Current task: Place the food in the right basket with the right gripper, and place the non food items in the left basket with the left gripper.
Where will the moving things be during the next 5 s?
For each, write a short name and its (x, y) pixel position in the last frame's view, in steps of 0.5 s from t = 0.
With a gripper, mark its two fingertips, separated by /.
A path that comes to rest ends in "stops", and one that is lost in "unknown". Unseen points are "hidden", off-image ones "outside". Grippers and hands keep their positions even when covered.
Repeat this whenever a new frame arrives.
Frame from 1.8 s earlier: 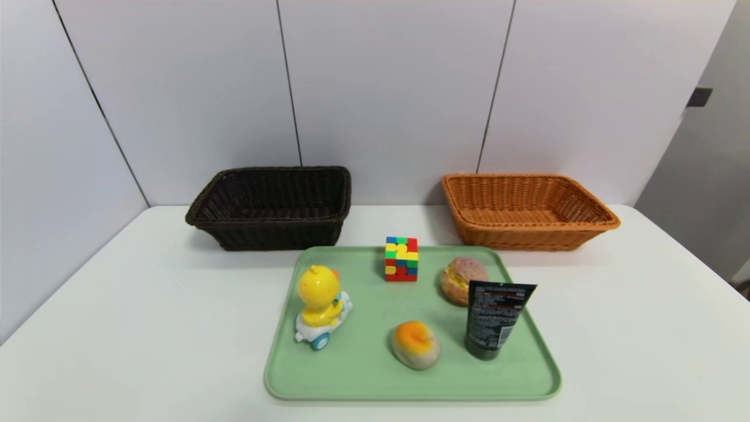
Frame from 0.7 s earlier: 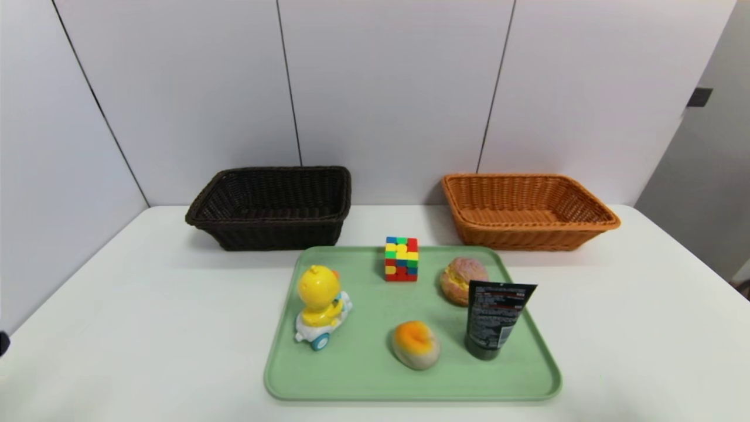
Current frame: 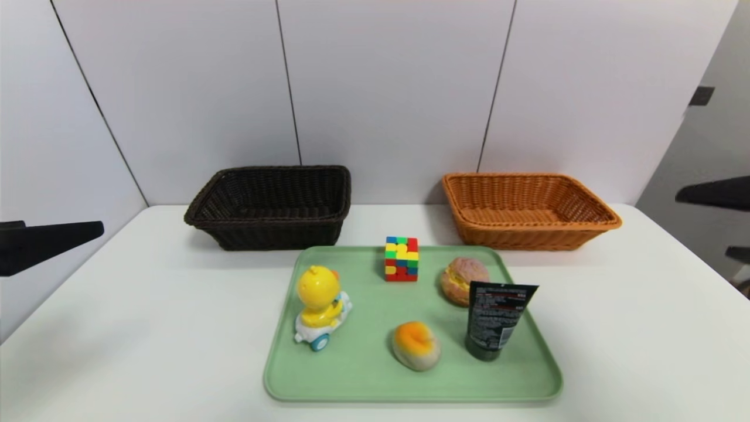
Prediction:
robot's left gripper: (18, 237)/(94, 233) (48, 250)/(121, 246) (55, 259)/(127, 255) (61, 264)/(131, 263) (65, 265)/(134, 264) (77, 264)/(145, 264) (92, 266)/(159, 267) (98, 269)/(165, 271) (104, 271)/(170, 272) stops
robot's right gripper: (683, 190)/(733, 237) (625, 297)/(687, 320) (620, 394)/(654, 356) (573, 351)/(602, 311) (524, 320)/(557, 288) (505, 335)/(535, 300) (488, 341)/(517, 303) (469, 327)/(498, 292) (462, 327)/(491, 294) (463, 321)/(484, 298) (471, 312)/(476, 306)

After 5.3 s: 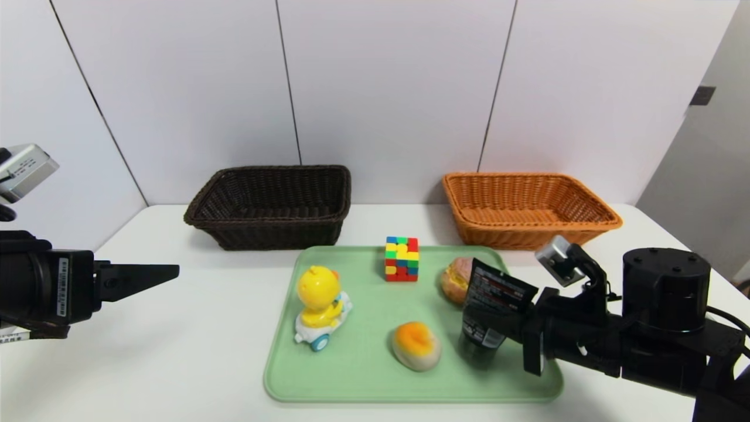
black cosmetic tube: (493, 308) (452, 233) (410, 165) (368, 148) (335, 145) (323, 165) (306, 190) (281, 210) stops
robot's left gripper: (107, 272)/(173, 274) (106, 268)/(173, 269) (103, 269)/(172, 270) (99, 266)/(170, 267) (91, 280)/(163, 281) (80, 289)/(154, 291) (77, 286)/(151, 288) (67, 241)/(142, 241) (103, 271)/(166, 286) (123, 329)/(178, 356) (148, 342)/(201, 379)
robot's right gripper: (470, 310)/(476, 304) (438, 226)/(445, 224) (386, 165)/(394, 167) (347, 138)/(355, 140) (323, 145)/(331, 146) (313, 167)/(321, 168) (306, 176)/(329, 178) (303, 121)/(345, 131) (346, 92)/(406, 105) (454, 142)/(517, 140) (542, 153)/(612, 152)

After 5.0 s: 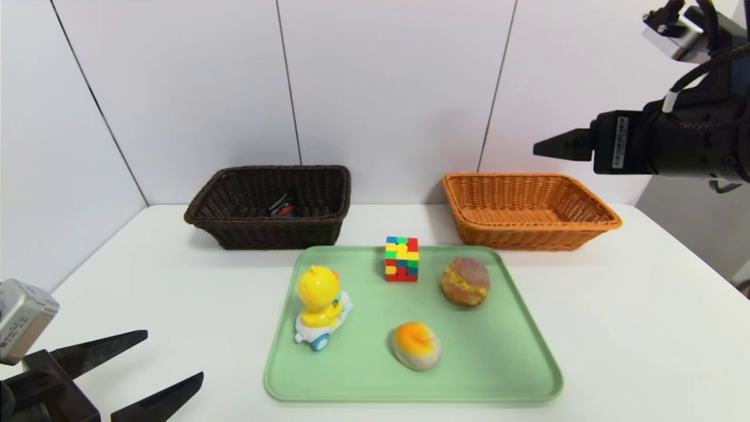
robot's left gripper: (148, 342)/(201, 379) (198, 325)/(248, 363) (235, 319)/(291, 352) (255, 311)/(311, 339) (283, 314)/(336, 342) (290, 315)/(342, 343) (305, 304)/(355, 334) (312, 310)/(361, 338) (316, 301)/(365, 329) (317, 294)/(366, 321) (329, 302)/(353, 315)
robot's right gripper: (542, 153)/(612, 152) (598, 199)/(676, 199) (615, 187)/(694, 189) (614, 179)/(691, 182) (607, 183)/(683, 186) (606, 187)/(683, 190) (606, 188)/(682, 190) (602, 191)/(678, 193) (599, 201)/(675, 202) stops

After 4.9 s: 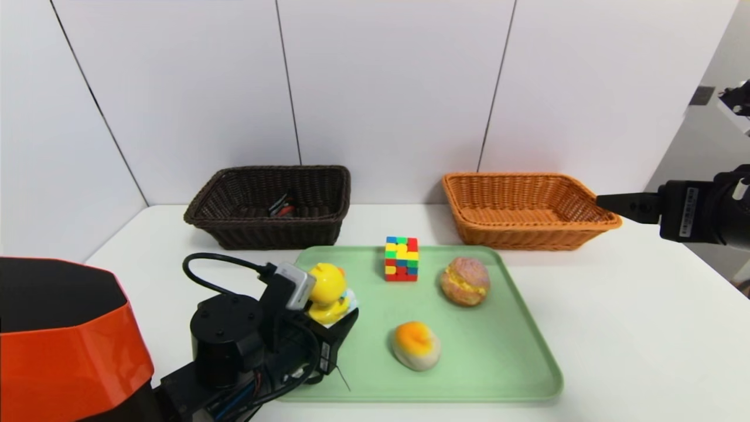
yellow duck toy: (327, 304) (326, 304) (318, 283) (267, 215) (217, 147) (224, 152) (232, 157) (240, 165) (248, 181) (255, 195) (255, 197)
robot's left gripper: (327, 299)/(356, 315) (329, 303)/(350, 314) (328, 280)/(350, 291) (317, 212)/(343, 221) (231, 169)/(253, 169) (221, 154)/(241, 151) (228, 161)/(246, 157) (245, 180)/(261, 177) (250, 194)/(266, 191) (241, 187)/(268, 182) (204, 171)/(243, 163)
robot's right gripper: (600, 203)/(675, 204) (598, 208)/(673, 208) (598, 212)/(672, 212) (597, 213)/(671, 213) (596, 213)/(670, 213) (593, 210)/(667, 211) (587, 209)/(660, 210) (580, 212)/(652, 214) (579, 214)/(650, 215) (578, 212)/(649, 213) (556, 214)/(625, 215)

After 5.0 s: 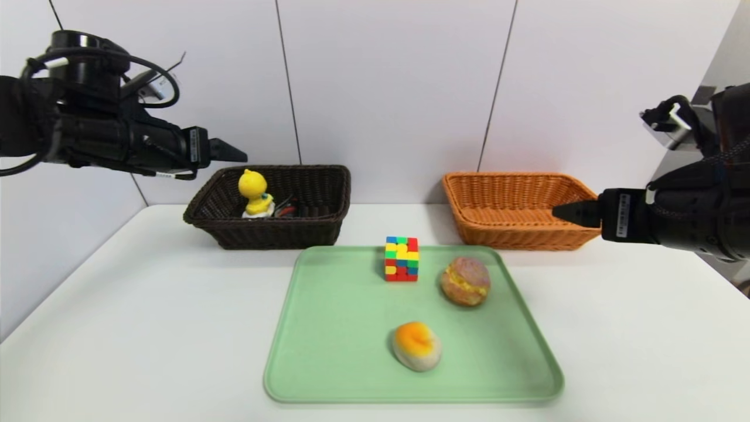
brown cream puff: (465, 281) (465, 281) (465, 281) (465, 281) (465, 281) (465, 282) (460, 276) (450, 217) (465, 170) (488, 174) (491, 193)
robot's left gripper: (204, 171)/(243, 163) (151, 223)/(203, 223) (128, 243)/(183, 246) (121, 254)/(177, 259) (119, 253)/(176, 258) (118, 254)/(175, 258) (115, 253)/(172, 258) (113, 256)/(170, 261) stops
robot's right gripper: (556, 214)/(625, 215) (497, 234)/(562, 237) (449, 254)/(511, 256) (441, 272)/(499, 271) (437, 278)/(493, 276) (444, 283)/(484, 282) (447, 281)/(472, 280) (430, 234)/(457, 234) (459, 153)/(482, 159) (480, 169)/(501, 175) (479, 193)/(502, 198)

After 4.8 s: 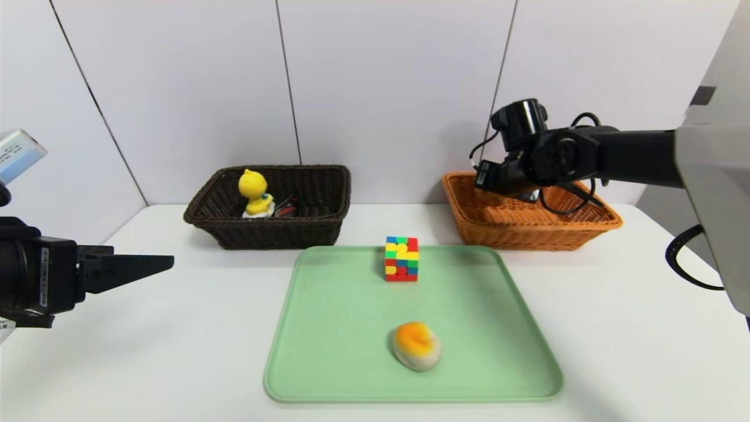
brown cream puff: (491, 190) (491, 198) (492, 206) (492, 209) hidden hidden hidden hidden hidden hidden hidden
orange-topped bun: (416, 346) (416, 346) (416, 346) (416, 346) (416, 346) (416, 346) (416, 346) (418, 347) (423, 319) (428, 276) (433, 234)
robot's left gripper: (111, 259)/(168, 264) (114, 260)/(171, 266) (116, 261)/(172, 266) (107, 266)/(164, 273) (103, 274)/(161, 283) (101, 279)/(159, 288) stops
robot's right gripper: (482, 185)/(502, 190) (476, 190)/(509, 198) (479, 185)/(520, 194) (443, 148)/(497, 159) (433, 225)/(504, 230) (404, 297)/(478, 302) (394, 327)/(464, 326) (392, 340)/(460, 337) (413, 342)/(438, 340) (427, 332)/(429, 332) (426, 256)/(428, 257)

